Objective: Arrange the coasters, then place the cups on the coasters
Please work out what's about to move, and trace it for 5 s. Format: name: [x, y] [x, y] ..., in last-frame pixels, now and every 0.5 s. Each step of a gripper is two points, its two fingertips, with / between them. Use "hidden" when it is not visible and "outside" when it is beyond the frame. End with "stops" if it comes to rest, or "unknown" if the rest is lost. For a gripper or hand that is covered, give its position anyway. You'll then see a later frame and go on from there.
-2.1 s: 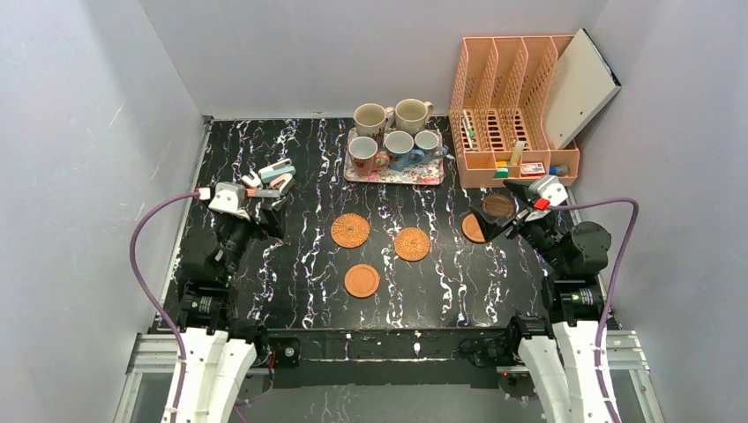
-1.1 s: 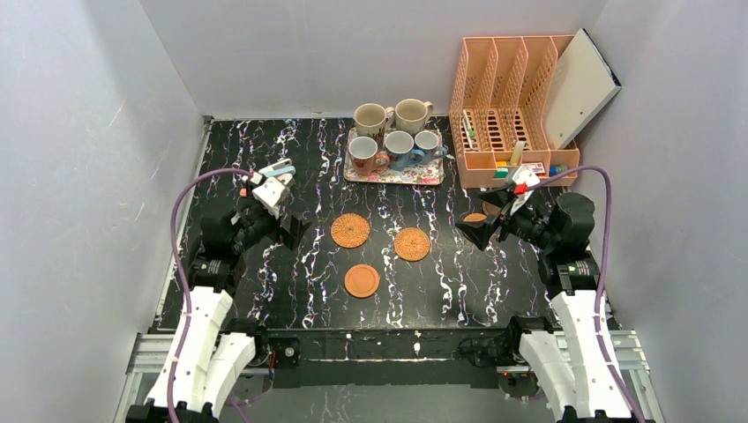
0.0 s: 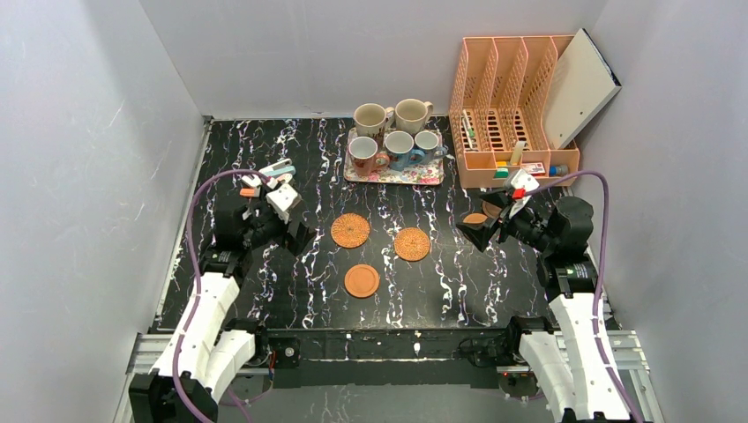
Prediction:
woven rattan coaster: [349, 230] [349, 230] [350, 229] [353, 223] [356, 219] [359, 215] stops
woven rattan coaster: [411, 244] [411, 244] [411, 244] [411, 244] [411, 244] [411, 244] [411, 244] [411, 242] [411, 233] [420, 221] [427, 217]
left gripper: [314, 235]/[294, 203] [333, 227]/[308, 189] [371, 244]/[344, 198] [374, 239]/[348, 196] [366, 225]/[331, 185] [358, 212]/[314, 173] [352, 231]/[313, 187] [349, 265]/[321, 212] stops
right gripper: [457, 227]/[480, 196] [455, 226]/[478, 197] [445, 227]/[467, 199] [433, 229]/[452, 202] [428, 226]/[448, 196] [422, 223]/[444, 190] [411, 226]/[434, 190] [400, 231]/[422, 192] [395, 229]/[417, 191] [401, 219]/[425, 179] [408, 213]/[438, 173]

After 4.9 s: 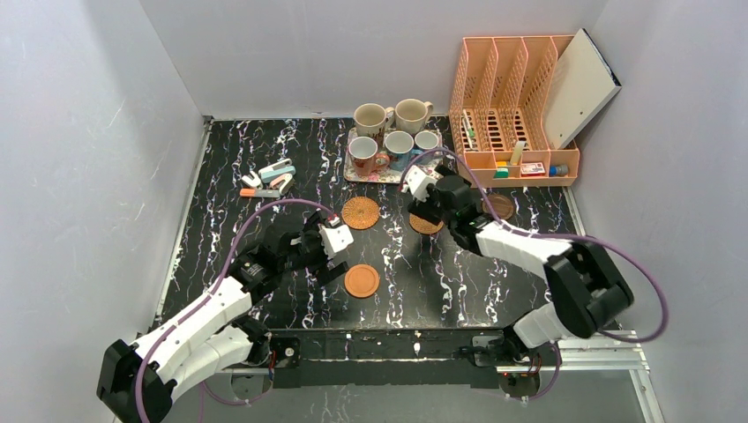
smooth orange coaster: [361, 280] [361, 280] [361, 280] [361, 280] [361, 280] [361, 280] [356, 280] hidden hidden [297, 282] [297, 282]
left gripper: [348, 266]/[320, 213] [353, 246]/[315, 204] [351, 246]/[312, 203] [356, 257]/[323, 209] [371, 278]/[350, 228] [375, 279]/[355, 230] [367, 285]/[350, 234] [346, 290]/[330, 242] [333, 281]/[313, 234] [331, 259]/[301, 218] [333, 257]/[294, 216]
right gripper: [409, 210]/[439, 171] [405, 222]/[431, 181] [406, 216]/[434, 175] [416, 198]/[455, 152] [419, 200]/[459, 156] [420, 200]/[459, 157] [420, 201]/[459, 158] [422, 201]/[462, 158] [423, 200]/[462, 157] [429, 196]/[469, 156] [461, 182]/[495, 152]

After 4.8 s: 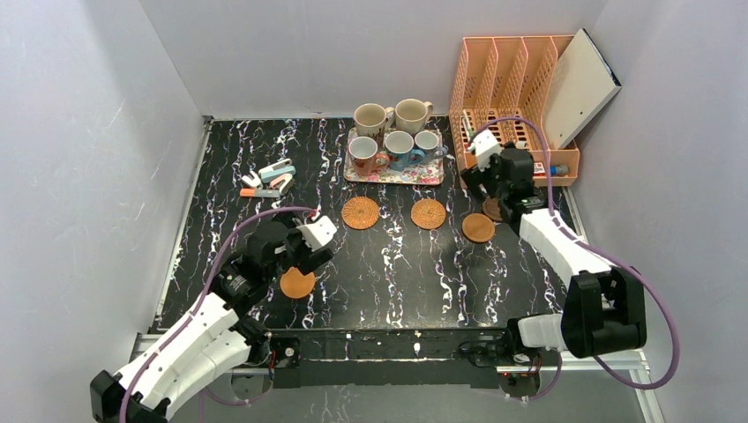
light brown wooden coaster: [478, 228] [478, 228] [478, 228] [494, 238] [505, 245] stops
dark brown wooden coaster: [498, 207] [498, 207] hidden [498, 207] [498, 207] [498, 207] [498, 207] [493, 211] [475, 226] [450, 251] [433, 274]
left gripper: [332, 252]/[293, 214] [334, 267]/[294, 220] stops
right gripper: [462, 176]/[497, 146] [460, 193]/[491, 166] [465, 207]/[494, 179] [482, 225]/[508, 196] [501, 198]/[529, 170] [490, 171]/[522, 146] [477, 185]/[505, 159] [464, 196]/[489, 169] [445, 217]/[471, 186] [423, 252]/[448, 215] [405, 279]/[426, 236]

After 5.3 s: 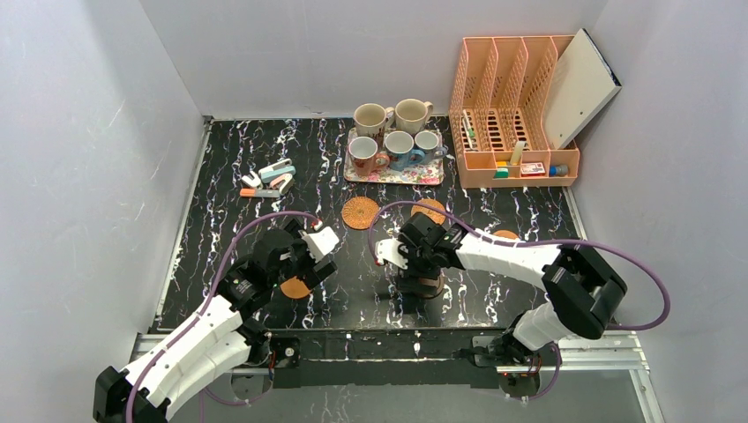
smooth orange coaster: [297, 282] [297, 282] [297, 282] [297, 282] [297, 282] [297, 282] [297, 282] [298, 280] [300, 278] [311, 274] [318, 269]
dark brown wooden coaster: [427, 283] [417, 285] [407, 279] [403, 275] stops
left gripper: [337, 266]/[296, 220] [337, 266]/[296, 220] [337, 265]/[296, 219] [337, 264]/[296, 219] [337, 264]/[296, 219] [337, 264]/[295, 219] [333, 263]/[293, 219] [332, 265]/[297, 220] [336, 266]/[307, 220] [345, 261]/[317, 214] [352, 256]/[324, 210]
right gripper: [396, 287]/[415, 242] [387, 289]/[404, 243] [375, 281]/[393, 235] [371, 275]/[390, 229] [370, 274]/[390, 228] [371, 273]/[391, 226] [390, 248]/[419, 200] [412, 223]/[451, 174] [417, 223]/[458, 176] stops

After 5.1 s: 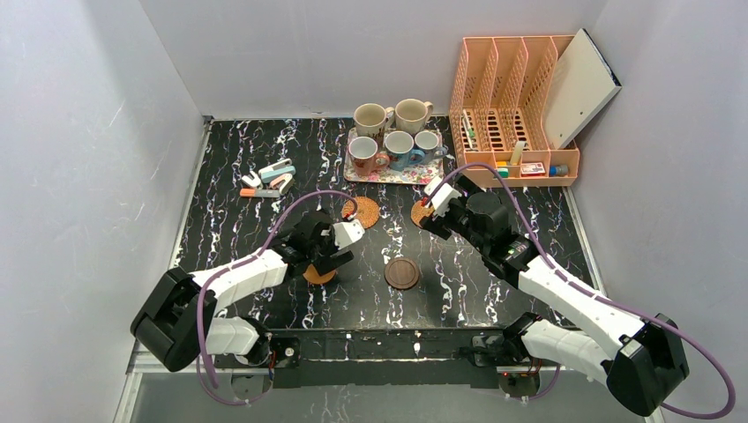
light brown wooden coaster: hidden [505, 245] [505, 245] [505, 245] [505, 247] [505, 263] [496, 273] [489, 277] stops
left gripper: [353, 255]/[325, 209] [347, 253]/[310, 207] [343, 261]/[304, 214] [341, 266]/[302, 219] stops
right gripper: [421, 223]/[462, 175] [438, 212]/[478, 172] [472, 208]/[506, 176] [484, 221]/[515, 191] [485, 241]/[515, 210] [480, 260]/[508, 221] [468, 267]/[495, 225] [462, 269]/[487, 227] [462, 264]/[490, 221] stops

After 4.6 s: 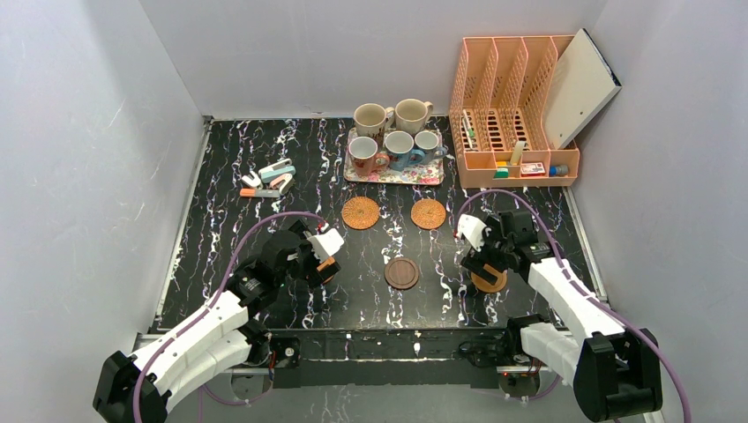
right gripper: [460, 262]/[490, 219] [458, 259]/[487, 217] [457, 259]/[486, 216] [457, 264]/[485, 219] [458, 271]/[483, 225] [457, 277]/[480, 230] [455, 276]/[478, 229] [455, 272]/[479, 226] [454, 272]/[478, 226] [448, 217]/[480, 173] [434, 169]/[466, 131]

